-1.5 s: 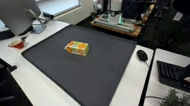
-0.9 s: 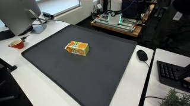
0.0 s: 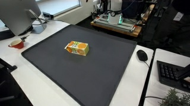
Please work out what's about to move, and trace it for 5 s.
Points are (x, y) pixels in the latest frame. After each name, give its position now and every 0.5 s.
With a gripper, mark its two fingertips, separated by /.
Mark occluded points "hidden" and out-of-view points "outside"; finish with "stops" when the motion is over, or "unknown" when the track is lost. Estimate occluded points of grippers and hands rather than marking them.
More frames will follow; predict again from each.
gripper: (87, 1)/(99, 7) (89, 15)/(100, 19) (91, 21)/(101, 24) (92, 25)/(101, 26) (92, 38)/(99, 36) (87, 47)/(93, 41) (86, 48)/(92, 42) (84, 51)/(89, 44) (83, 52)/(88, 45) (82, 53)/(87, 46) (81, 53)/(86, 46)

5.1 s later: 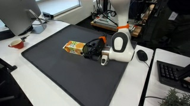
orange juice carton: (75, 48) (75, 48) (74, 47) (74, 47) (74, 47) (75, 47) (77, 45) (78, 41) stops
gripper: (81, 53)/(86, 46) (80, 52)/(86, 45) (80, 51)/(85, 44) (80, 51)/(85, 43) (80, 51)/(83, 44) (80, 51)/(83, 44) (83, 47)/(87, 41) (84, 43)/(88, 38) stops

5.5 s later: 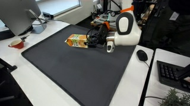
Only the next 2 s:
orange juice carton: (78, 41) (77, 43) (76, 46) stops
gripper: (84, 43)/(88, 37) (82, 45)/(86, 40) (81, 48)/(86, 43) (86, 50)/(91, 43) (97, 44)/(102, 37)

